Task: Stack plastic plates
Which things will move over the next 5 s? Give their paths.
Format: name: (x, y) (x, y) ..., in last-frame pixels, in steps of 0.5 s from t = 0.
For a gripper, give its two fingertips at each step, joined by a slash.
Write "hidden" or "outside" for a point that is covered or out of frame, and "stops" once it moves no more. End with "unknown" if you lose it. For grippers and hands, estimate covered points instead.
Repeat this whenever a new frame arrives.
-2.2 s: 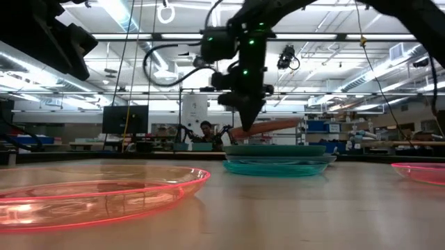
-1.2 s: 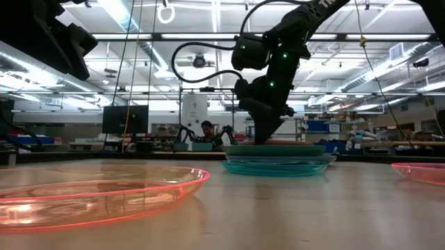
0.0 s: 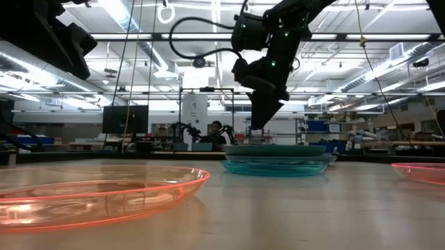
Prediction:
robot's left gripper: (87, 78)/(71, 70) (94, 81)/(81, 74) (96, 81)/(84, 73) (105, 72)/(94, 62) (117, 77)/(109, 69) (117, 77)/(109, 69) (117, 77)/(109, 69) (118, 76)/(110, 69) (124, 70)/(115, 62) (128, 64)/(120, 55) (128, 64)/(119, 55)
robot's right gripper: (253, 130)/(258, 130) (251, 125)/(253, 124) (275, 119)/(269, 116) (313, 131)/(297, 123) (333, 136)/(320, 127) (353, 148)/(340, 139) (363, 154)/(361, 149) (408, 139)/(405, 137) outside outside outside

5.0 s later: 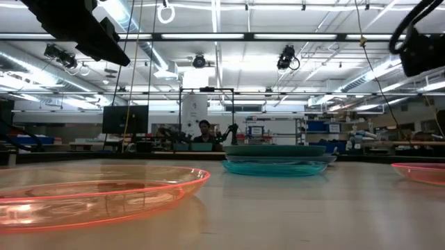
translucent pink plate: (427, 172) (427, 172) (420, 171) (413, 169) (406, 167) (372, 157) (339, 148) (309, 139) (298, 134) (293, 131) (297, 133)
translucent green plate: (428, 176) (428, 176) (421, 175) (414, 173) (407, 172) (372, 164) (337, 156) (306, 148) (295, 143) (289, 140) (293, 142)
robot's left gripper: (128, 64)/(119, 55) (128, 64)/(119, 55) (124, 63)/(114, 54) (122, 63)/(112, 53) (125, 58)/(115, 47) (154, 78)/(151, 68) (190, 85)/(194, 79) (234, 99)/(249, 83) (242, 115)/(259, 95) (241, 117)/(255, 101) (230, 106)/(241, 92)
robot's right gripper: outside outside outside (444, 172)/(444, 172) (421, 160)/(421, 160) (375, 150)/(375, 150) (338, 137)/(338, 137) (332, 136)/(332, 136) (324, 132)/(324, 132) (319, 128)/(319, 128) (323, 130)/(323, 130)

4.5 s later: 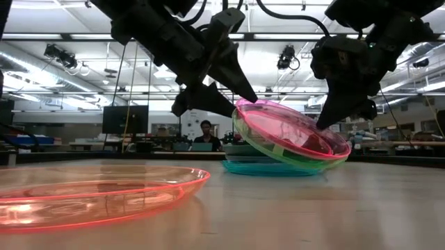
translucent pink plate: (293, 131) (297, 133) (291, 125) (291, 125) (293, 125) (292, 122) (292, 119) (291, 135) (366, 127) (389, 137) (399, 152)
translucent green plate: (289, 140) (293, 142) (289, 131) (289, 132) (289, 133) (286, 134) (284, 134) (280, 144) (272, 142) (269, 130) (267, 116)
translucent teal plate: (275, 168) (275, 168) (275, 168) (275, 168) (275, 168) (275, 168) (275, 168) (268, 167) (247, 166) (243, 165) (243, 165)
robot's left gripper: (241, 117)/(255, 101) (230, 106)/(241, 92) (219, 119)/(231, 107) (218, 119)/(230, 107) (217, 120)/(228, 107) (223, 117)/(234, 104) (234, 123)/(244, 112) (233, 127)/(234, 126) (230, 131)/(231, 130) (229, 132)/(230, 131) (233, 100)/(234, 99)
robot's right gripper: (319, 128)/(319, 128) (323, 130)/(323, 130) (316, 124)/(316, 124) (315, 124)/(315, 124) (316, 124)/(316, 124) (313, 123)/(313, 123) (314, 120)/(314, 120) (318, 126)/(319, 127) (326, 136)/(328, 138) (341, 142)/(342, 144) (373, 156)/(372, 156)

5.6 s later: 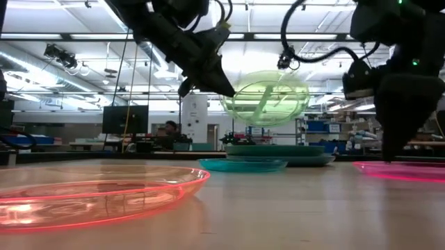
translucent green plate: (265, 99) (267, 94) (269, 90) (267, 90) (267, 86) (271, 96) (274, 120) (274, 135) (274, 145) hidden hidden
robot's left gripper: (233, 94)/(233, 94) (230, 99)/(231, 98) (238, 88)/(239, 88) (238, 88)/(238, 88) (233, 89)/(238, 83) (205, 65)/(212, 57) (205, 62)/(209, 54) (197, 54)/(198, 44) (194, 51)/(193, 41) (187, 60)/(184, 51) (176, 100)/(174, 94)
robot's right gripper: (385, 163)/(385, 163) (323, 106)/(325, 108) (299, 80)/(302, 84) (287, 84)/(288, 84) (287, 79)/(287, 79) (290, 88)/(290, 89) (292, 114)/(292, 115) (293, 130)/(297, 133) (291, 127)/(303, 136) (297, 120)/(308, 129) (317, 124)/(318, 130)

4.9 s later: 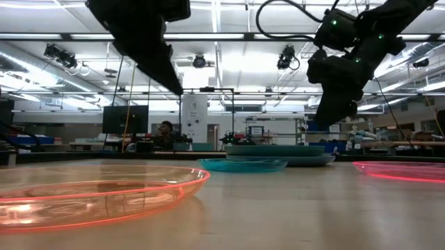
translucent pink plate: (410, 171) (410, 171) (410, 171) (410, 171) (410, 171) (410, 171) (410, 171) (410, 171) (410, 169) (403, 162) (373, 153)
robot's left gripper: (180, 94)/(177, 87) (169, 100)/(168, 94) (173, 95)/(172, 90) (172, 96)/(171, 90) (172, 96)/(171, 90) (159, 91)/(153, 82) (157, 90)/(152, 79) (162, 86)/(158, 72) (163, 85)/(159, 71) (164, 84)/(159, 70) (185, 70)/(181, 58)
robot's right gripper: (314, 123)/(317, 131) (319, 124)/(316, 128) (345, 139)/(335, 143) (383, 136)/(355, 138) (381, 146)/(351, 145) (367, 156)/(343, 157) (368, 162)/(345, 165) (361, 162)/(340, 165) (373, 170)/(355, 172) (369, 173)/(366, 173) (334, 149)/(334, 149)

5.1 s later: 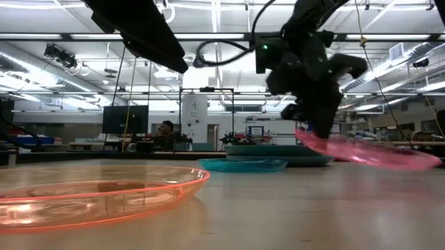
translucent pink plate: (367, 151) (296, 123) (280, 123) (275, 129) (270, 135) (268, 140) (267, 143) hidden hidden hidden hidden
robot's left gripper: (185, 71)/(182, 58) (186, 71)/(182, 58) (190, 65)/(189, 49) (193, 62)/(194, 42) (187, 68)/(187, 51) (181, 75)/(180, 61) (176, 77)/(174, 59) (176, 77)/(175, 58) (151, 92)/(148, 72) (94, 117)/(83, 103) (87, 117)/(74, 105)
robot's right gripper: (324, 141)/(324, 141) (288, 113)/(288, 113) (283, 120)/(283, 120) (287, 123)/(288, 123) (290, 130)/(290, 130) (283, 132)/(286, 133) (282, 130)/(287, 133) (289, 130)/(294, 133) (273, 121)/(274, 124) (270, 108)/(264, 111) (248, 110)/(239, 105)

